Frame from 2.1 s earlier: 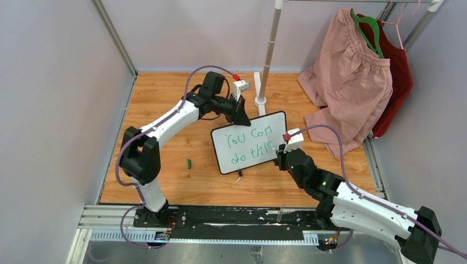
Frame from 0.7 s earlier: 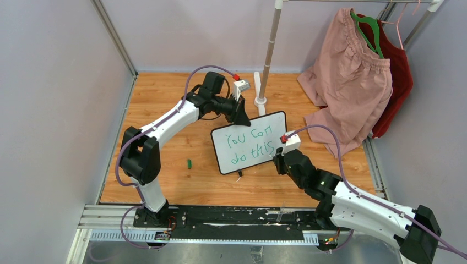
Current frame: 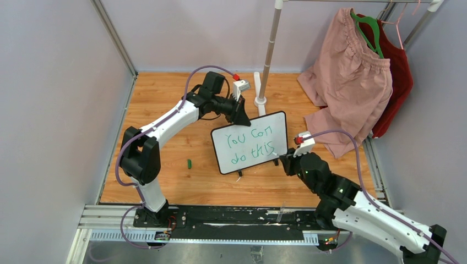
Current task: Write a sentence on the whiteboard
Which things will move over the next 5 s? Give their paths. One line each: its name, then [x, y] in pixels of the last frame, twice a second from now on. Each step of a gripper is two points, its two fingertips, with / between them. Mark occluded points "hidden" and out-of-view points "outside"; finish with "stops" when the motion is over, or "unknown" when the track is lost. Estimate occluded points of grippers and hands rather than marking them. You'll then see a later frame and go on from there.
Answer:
white marker pen: [279, 156] [291, 155] [290, 152] [287, 152] [285, 153] [285, 154] [285, 154] [285, 154] [285, 154] [287, 155] [290, 155]
robot's right gripper: [281, 155]/[283, 155] [295, 155]/[297, 155] [292, 152]/[294, 151] [288, 151]/[291, 151] [286, 153]/[288, 153] [287, 153]/[289, 153] [287, 153]/[289, 153] [286, 153]/[288, 152] [286, 152]/[288, 152] [289, 154]/[291, 154] [293, 155]/[295, 154]

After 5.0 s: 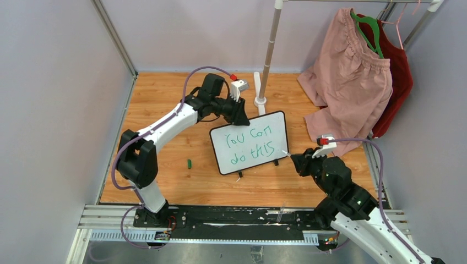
robot's left gripper: [247, 121]/[250, 123] [230, 99]/[239, 103] [177, 105]/[199, 102] [165, 146]/[185, 138] [170, 151]/[190, 145] [179, 161]/[195, 157] [182, 164]/[195, 162] [184, 161]/[195, 159] stops

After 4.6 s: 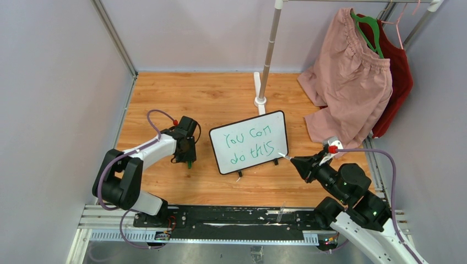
white marker pen: [289, 158] [289, 158] [289, 158] [289, 158] [289, 158] [289, 158] [289, 158] [289, 158] [282, 152] [273, 114] [252, 104]
green marker cap: [189, 164] [189, 164] [189, 164] [189, 164] [189, 164] [188, 165] [188, 163] [186, 157] [189, 130] [196, 102] [186, 91]
robot's left gripper: [185, 161]/[192, 160] [186, 161]/[192, 160] [186, 161]/[191, 160] [185, 161]/[192, 160] [186, 162]/[191, 161] [186, 162]/[190, 161] [187, 162]/[190, 161] [185, 157]/[188, 157] [185, 121]/[188, 121] [195, 96]/[197, 96] [183, 78]/[184, 79]
robot's right gripper: [292, 158]/[294, 157] [292, 158]/[294, 157] [292, 158]/[294, 157] [292, 158]/[294, 157] [292, 158]/[294, 157] [292, 158]/[294, 157] [292, 158]/[294, 157] [292, 158]/[294, 157] [287, 154]/[289, 153] [276, 114]/[278, 113] [243, 100]/[246, 97]

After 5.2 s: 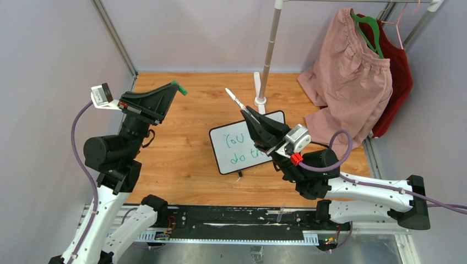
white marker pen: [241, 105] [236, 125] [231, 122] [229, 118] [224, 122] [217, 128] [213, 129] [212, 128] [208, 127] [204, 129] [200, 127]
green marker cap: [179, 88] [180, 98] [180, 100] [179, 102] [180, 103] [180, 105] [179, 106] [179, 107] [176, 105] stops
robot's left gripper: [177, 82]/[177, 82] [177, 92]/[177, 92] [177, 94]/[177, 95] [175, 96]/[174, 97] [177, 97]/[176, 98] [178, 98]/[177, 99] [177, 101]/[176, 102] [177, 101]/[176, 102] [174, 99]/[172, 99] stops
robot's right gripper: [242, 109]/[245, 107] [238, 129]/[241, 127] [229, 132]/[232, 130] [237, 118]/[239, 115] [226, 127]/[228, 124] [220, 131]/[222, 128] [215, 138]/[217, 135] [216, 133]/[218, 130] [214, 132]/[216, 129] [208, 134]/[210, 131] [205, 131]/[207, 128]

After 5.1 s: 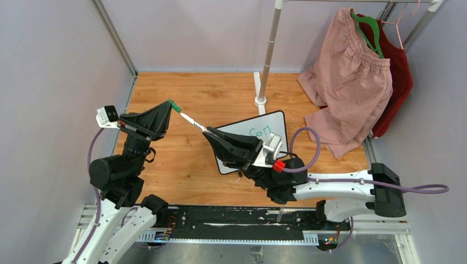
robot's left gripper: [171, 100]/[169, 100] [171, 100]/[169, 101] [171, 101]/[168, 101] [170, 101]/[168, 102] [173, 103]/[171, 104] [175, 103]/[173, 103] [175, 102]/[173, 102] [175, 101]/[173, 102] [178, 102]/[173, 103] [179, 100]/[170, 102] [182, 96]/[178, 97]
robot's right gripper: [204, 132]/[206, 129] [203, 131]/[205, 128] [202, 131]/[204, 128] [201, 131]/[203, 128] [200, 131]/[202, 128] [197, 128]/[199, 125] [193, 126]/[196, 123] [194, 126]/[196, 123] [193, 126]/[196, 123] [195, 127]/[198, 124] [198, 128]/[201, 125]

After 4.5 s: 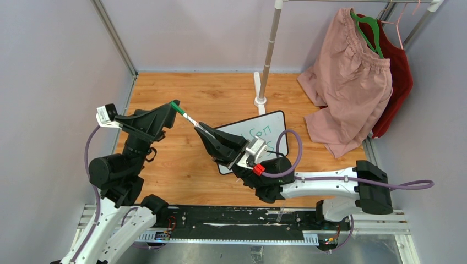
robot's left gripper: [179, 100]/[170, 102] [182, 96]/[178, 97] [183, 98]/[179, 98] [183, 99]/[182, 99] [184, 99]/[183, 99] [182, 97]/[181, 97] [181, 96]/[180, 96] [180, 94]/[179, 94] [179, 92]/[178, 92] [177, 98]/[176, 99] [194, 110]/[191, 113]
robot's right gripper: [195, 127]/[198, 124] [198, 128]/[201, 125] [198, 128]/[201, 125] [198, 128]/[201, 125] [198, 127]/[200, 124] [196, 124]/[198, 122] [194, 122]/[197, 119] [192, 119]/[195, 117] [190, 118]/[193, 115] [191, 124]/[194, 121] [192, 128]/[195, 125]

